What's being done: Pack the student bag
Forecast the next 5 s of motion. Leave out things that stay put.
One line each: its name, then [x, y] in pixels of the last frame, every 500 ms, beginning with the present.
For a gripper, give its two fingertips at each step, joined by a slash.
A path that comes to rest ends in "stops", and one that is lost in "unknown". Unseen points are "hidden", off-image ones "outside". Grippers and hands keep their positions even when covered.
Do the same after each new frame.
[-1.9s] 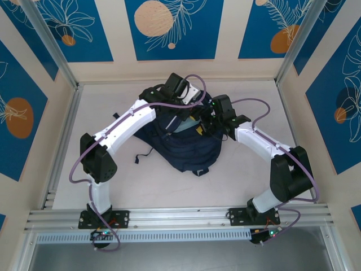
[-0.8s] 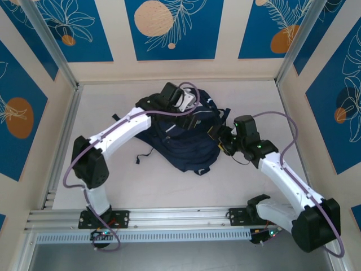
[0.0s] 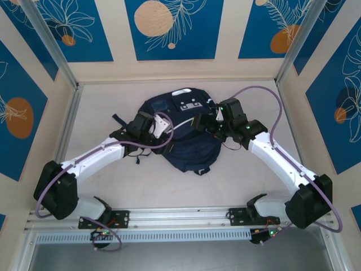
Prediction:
navy blue backpack: [181, 129] [181, 129] [180, 130] [179, 130] [177, 129] [176, 129] [176, 129] [176, 129] [177, 129] [178, 129] [170, 129]
robot's left gripper: [162, 138]/[170, 145] [167, 142]/[169, 143] [167, 145]/[167, 145] [167, 149]/[167, 149] [166, 148]/[173, 151] [139, 136]/[152, 133] [133, 136]/[145, 128] [142, 137]/[151, 129] [156, 138]/[162, 133] [163, 134]/[163, 134] [159, 133]/[161, 131]
robot's right gripper: [195, 124]/[210, 131] [190, 130]/[203, 135] [188, 136]/[194, 139] [179, 134]/[182, 136] [182, 133]/[189, 136] [179, 149]/[190, 149] [164, 151]/[171, 150] [170, 150]/[172, 149] [171, 149]/[172, 149] [183, 150]/[184, 150] [190, 143]/[191, 143]

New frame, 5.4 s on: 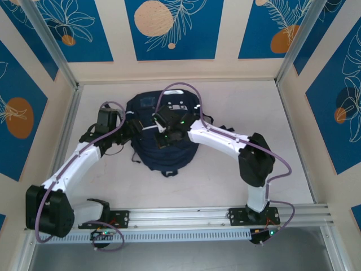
navy blue backpack: [164, 129] [161, 130] [161, 129] [159, 128] [154, 127] [149, 126] [158, 125] [166, 124] [173, 123] [177, 122] [179, 122]
robot's left gripper: [132, 134]/[140, 127] [135, 136]/[139, 130] [137, 135]/[137, 135] [129, 137]/[134, 132] [127, 136]/[134, 128] [136, 134]/[136, 134] [136, 135]/[136, 135] [132, 135]/[140, 130] [105, 134]/[124, 123] [89, 138]/[109, 129] [95, 138]/[115, 134]
robot's right gripper: [160, 142]/[160, 142] [149, 140]/[149, 140] [161, 143]/[162, 143] [184, 138]/[184, 138] [154, 143]/[154, 143] [157, 144]/[157, 144] [172, 138]/[173, 138] [182, 127]/[183, 127] [214, 114]/[230, 115] [247, 115]/[267, 122] [234, 126]/[253, 129]

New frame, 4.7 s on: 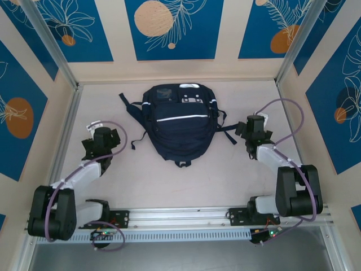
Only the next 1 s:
robot's left gripper: [90, 140]/[110, 132] [100, 131]/[120, 130] [104, 132]/[124, 132]
robot's right gripper: [244, 126]/[263, 132] [231, 128]/[250, 129] [233, 125]/[251, 126]

